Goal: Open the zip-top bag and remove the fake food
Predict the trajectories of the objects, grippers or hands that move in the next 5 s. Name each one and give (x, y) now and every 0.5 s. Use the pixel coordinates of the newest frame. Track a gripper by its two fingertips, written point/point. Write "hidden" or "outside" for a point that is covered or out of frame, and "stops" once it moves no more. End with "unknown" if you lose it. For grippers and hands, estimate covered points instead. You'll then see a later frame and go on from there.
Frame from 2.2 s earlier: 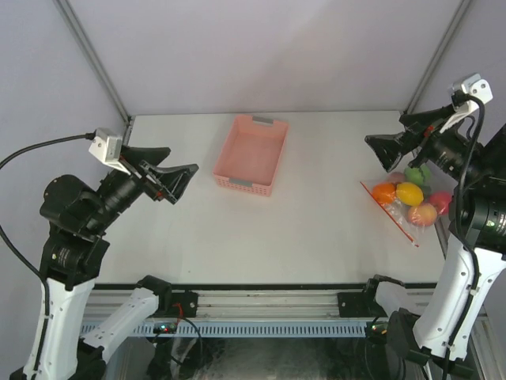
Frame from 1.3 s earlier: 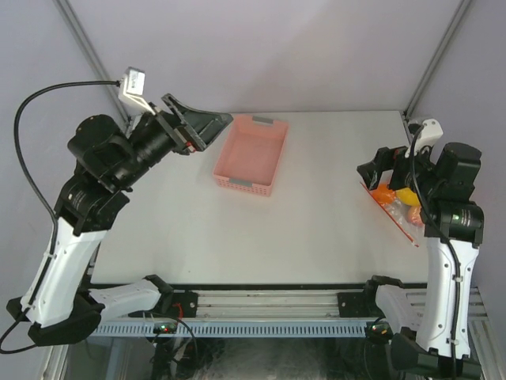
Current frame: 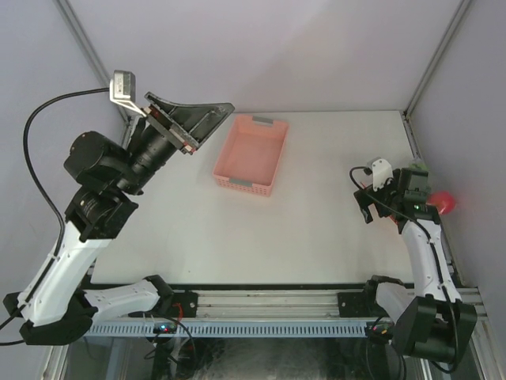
clear zip-top bag of fake food: (408, 201) (408, 201) (408, 201) (402, 200) (386, 196) (353, 194) (339, 200) (327, 210) (323, 214) stops
fake orange: hidden hidden hidden hidden hidden (327, 180) (314, 188) (302, 201) (299, 206) stops
robot's left gripper: (227, 110)/(232, 104) (231, 154)/(254, 156) (228, 178)/(252, 184) (225, 177)/(248, 184) (234, 181)/(254, 197) (249, 186)/(263, 196) (256, 196)/(267, 194) (257, 200)/(268, 191) (265, 211)/(274, 201) (277, 230)/(287, 220) (297, 224)/(304, 218)
robot's right gripper: (361, 209)/(387, 195) (373, 212)/(391, 202) (380, 214)/(386, 209) (386, 209)/(386, 209) (360, 196)/(360, 195) (326, 191)/(326, 190) (314, 196)/(314, 196) (315, 200)/(319, 194) (335, 192)/(341, 186) (350, 198)/(358, 193) (351, 205)/(358, 201)

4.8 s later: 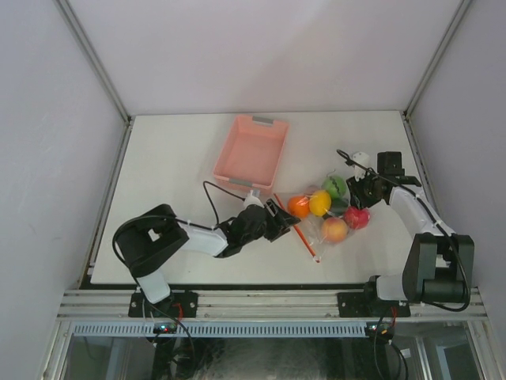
clear zip-top bag of fake food: (323, 214) (327, 216) (312, 203) (300, 194) (310, 206) (310, 210) (312, 215) stops
fake orange: (299, 206) (302, 203) (297, 179) (309, 178) (315, 201) (315, 207) (315, 211) (316, 210) stops
robot's left gripper: (290, 228)/(299, 220) (302, 221)/(302, 221) (296, 192)/(296, 192) (306, 175)/(306, 175) (307, 192)/(307, 192) (310, 199)/(310, 199) (312, 198)/(312, 198) (312, 195)/(312, 195) (271, 183)/(281, 206) (254, 190)/(268, 208) (274, 189)/(286, 205)
robot's right gripper: (351, 204)/(359, 200) (353, 207)/(359, 204) (348, 200)/(361, 186) (335, 195)/(346, 165) (338, 201)/(348, 169) (332, 203)/(340, 170) (323, 201)/(327, 178) (324, 193)/(325, 192) (328, 195)/(328, 195) stops

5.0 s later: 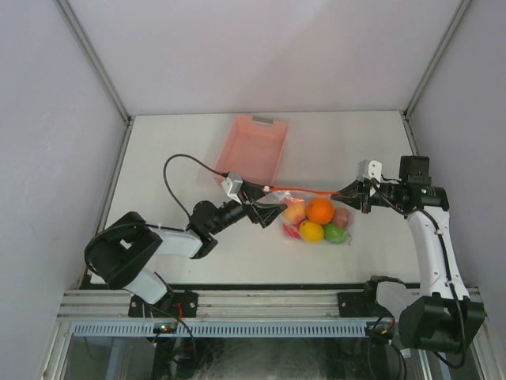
clear zip-top bag of fake food: (313, 215) (314, 215) (312, 215) (318, 222) (319, 224) (319, 224) (319, 224) stops
fake orange: (320, 211) (321, 211) (319, 211) (321, 221) stops
robot's left gripper: (274, 188)/(286, 204) (282, 195)/(289, 205) (288, 199)/(288, 199) (297, 208)/(297, 208) (296, 212)/(296, 212) (296, 211)/(296, 211) (290, 201)/(296, 215) (296, 209)/(296, 209) (296, 212)/(296, 212) (297, 212)/(297, 212) (296, 207)/(296, 207)
robot's right gripper: (331, 196)/(331, 195) (332, 195)/(333, 194) (334, 200)/(336, 193) (316, 202)/(317, 170) (298, 204)/(298, 194) (295, 203)/(295, 202) (299, 203)/(299, 202) (301, 205)/(301, 204) (295, 213)/(292, 197) (290, 208)/(289, 204) (292, 205)/(292, 203)

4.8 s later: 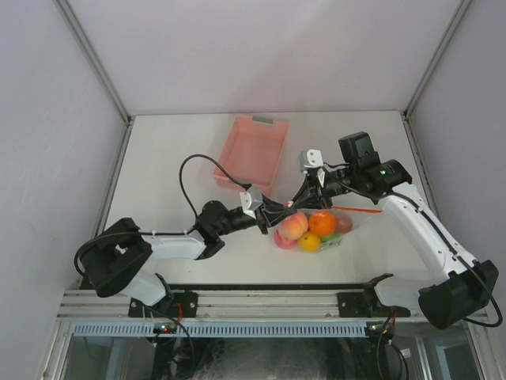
clear zip-top bag of fake food: (316, 226) (312, 224) (308, 222) stops
fake orange: (322, 222) (317, 221) (313, 219) (312, 219) (310, 219) stops
robot's left gripper: (296, 209)/(296, 209) (293, 205)/(293, 205) (289, 203)/(289, 203) (287, 200)/(287, 200) (285, 198)/(285, 198) (284, 197)/(284, 197) (282, 198)/(282, 198) stops
robot's right gripper: (291, 206)/(290, 204) (298, 204)/(298, 202) (307, 202)/(307, 200) (319, 202)/(319, 200) (328, 206)/(328, 204) (337, 207)/(337, 205) (345, 208)/(345, 206) (354, 209)/(355, 207) (359, 211)/(360, 209) (362, 213)/(364, 210) (341, 215)/(348, 191)

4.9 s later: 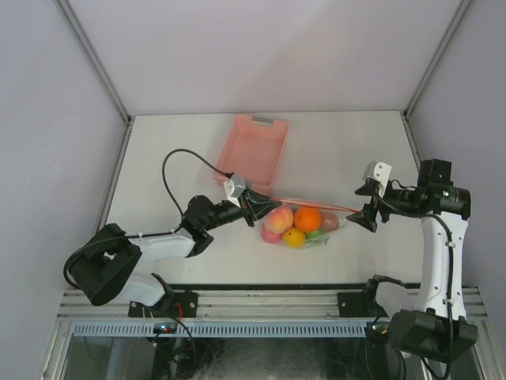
clear zip-top bag of fake food: (304, 222) (306, 222) (306, 222) (307, 222) (308, 218) (333, 201) (348, 196) (342, 203) (340, 202) (338, 202) (335, 203)
fake orange: (307, 219) (308, 220) (308, 220) (308, 220) (311, 217) (333, 201) (343, 199) (338, 209) (335, 209) (332, 210) (329, 211)
robot's left gripper: (281, 201)/(281, 201) (282, 203)/(282, 203) (283, 204)/(283, 204) (283, 204)/(283, 204) (285, 204)/(285, 204) (322, 163)/(322, 163) (284, 174)/(294, 177) (283, 195)/(294, 196) (306, 193)/(316, 191) (303, 197)/(303, 197) (287, 205)/(288, 204)
robot's right gripper: (346, 217)/(354, 193) (308, 205)/(310, 187) (306, 206)/(309, 188) (308, 202)/(310, 191) (309, 197)/(310, 197) (348, 173)/(348, 173) (325, 192)/(325, 192) stops

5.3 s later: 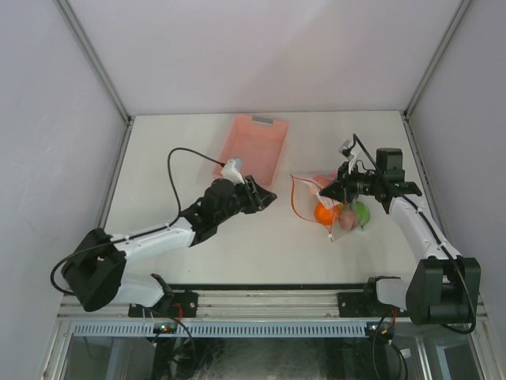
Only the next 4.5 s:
clear zip-top bag of fake food: (333, 203) (333, 203) (333, 203) (333, 203) (333, 203) (333, 204) (331, 206) (328, 210) stops
fake orange: (327, 213) (327, 213) (327, 213) (327, 213) (327, 213) (327, 213) (326, 217) (321, 222) (318, 224) (315, 223)
robot's left gripper: (268, 197)/(275, 196) (278, 190)/(282, 192) (270, 179)/(278, 184) (275, 185)/(286, 194) (293, 194)/(300, 200) (310, 198)/(316, 205) (314, 204)/(324, 217) (311, 207)/(321, 226) (311, 211)/(322, 233) (306, 212)/(318, 232)
robot's right gripper: (320, 192)/(320, 192) (319, 193)/(319, 192) (319, 193)/(319, 193) (319, 193)/(319, 193) (319, 193)/(319, 193) (319, 194)/(319, 193) (319, 200)/(322, 195) (331, 205)/(332, 203) (328, 216)/(329, 215) (327, 219)/(328, 218)

